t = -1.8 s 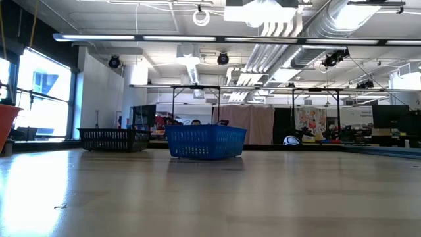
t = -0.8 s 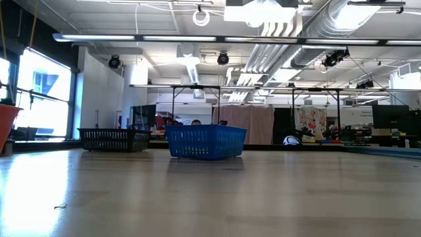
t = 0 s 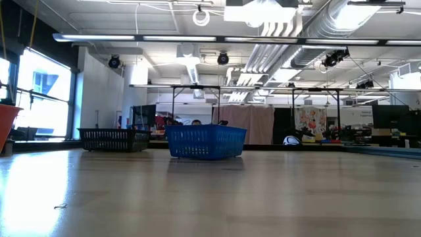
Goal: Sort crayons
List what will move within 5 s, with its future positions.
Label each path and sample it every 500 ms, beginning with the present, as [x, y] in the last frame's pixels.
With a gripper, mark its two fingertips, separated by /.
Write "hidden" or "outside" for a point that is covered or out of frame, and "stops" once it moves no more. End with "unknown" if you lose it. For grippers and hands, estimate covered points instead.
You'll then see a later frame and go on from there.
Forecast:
red crayon: hidden hidden hidden [417, 169] [417, 169] [394, 153] [243, 81] [173, 71] [160, 90] [147, 109] hidden
robot's right gripper: outside outside outside outside outside [406, 159]/[406, 159] [244, 79]/[244, 80] [176, 66]/[176, 66] [142, 90]/[142, 90] [136, 104]/[138, 106] [158, 86]/[161, 90]

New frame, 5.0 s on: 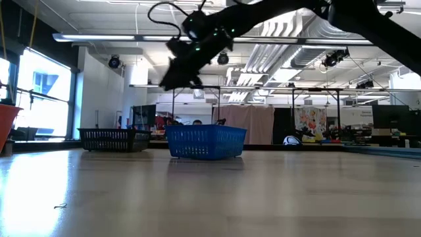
robot's right gripper: [158, 86]/[161, 90] [243, 70]/[244, 78] [238, 45]/[241, 51] [258, 75]/[260, 81] [272, 85]/[274, 90] [277, 91]/[278, 96] [283, 96]/[284, 102] [295, 112]/[296, 117] [307, 136]/[310, 140] [310, 138]/[312, 142] [307, 107]/[309, 112]

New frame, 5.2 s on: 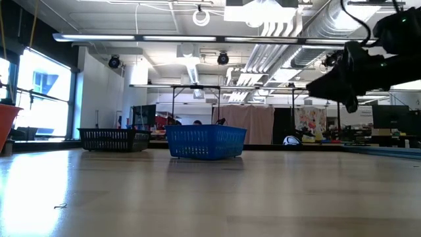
robot's left gripper: outside outside outside outside [183, 46]/[184, 45] [138, 65]/[139, 62] [99, 83]/[101, 81] [93, 83]/[95, 82] [95, 93]/[98, 92] stops
robot's right gripper: [307, 91]/[308, 96] [313, 59]/[313, 66] [320, 43]/[319, 51] [319, 51]/[318, 58] [318, 52]/[318, 59] [318, 55]/[317, 63] stops

